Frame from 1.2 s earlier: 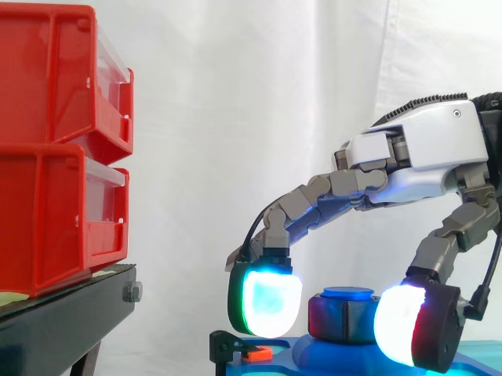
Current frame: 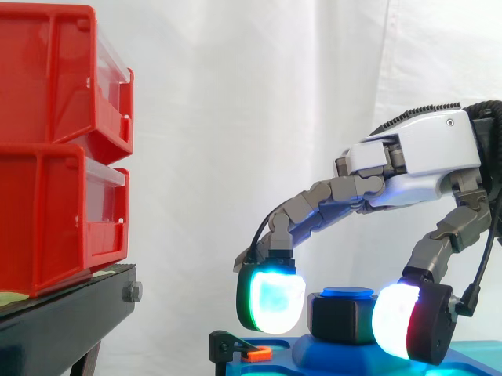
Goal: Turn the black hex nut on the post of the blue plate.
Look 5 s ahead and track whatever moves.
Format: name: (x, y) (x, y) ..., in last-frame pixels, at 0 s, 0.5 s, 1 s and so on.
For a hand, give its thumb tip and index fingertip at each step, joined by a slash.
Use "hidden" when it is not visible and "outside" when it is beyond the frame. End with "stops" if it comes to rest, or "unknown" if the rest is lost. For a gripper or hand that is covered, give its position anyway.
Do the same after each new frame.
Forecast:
robot hand with glowing fingertips: (390, 342)/(280, 325) (395, 347)/(283, 328) (397, 349)/(285, 329) (398, 349)/(285, 328) (398, 349)/(285, 329) (397, 349)/(285, 328) (397, 349)/(285, 329) (401, 337)/(269, 316) (417, 272)/(274, 271) (486, 183)/(342, 202) (500, 110)/(424, 117)

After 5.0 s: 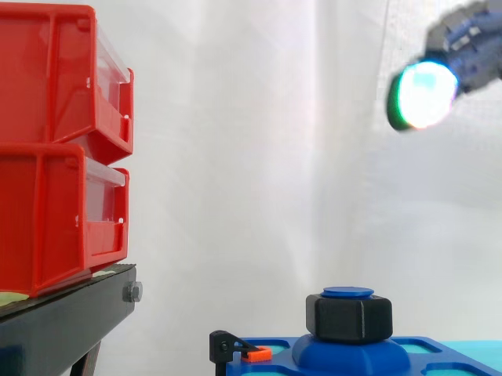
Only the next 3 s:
robot hand with glowing fingertips: (500, 110)/(424, 117) (500, 176)/(480, 181) (500, 179)/(487, 183) (500, 141)/(500, 139) (500, 157)/(500, 155) stops

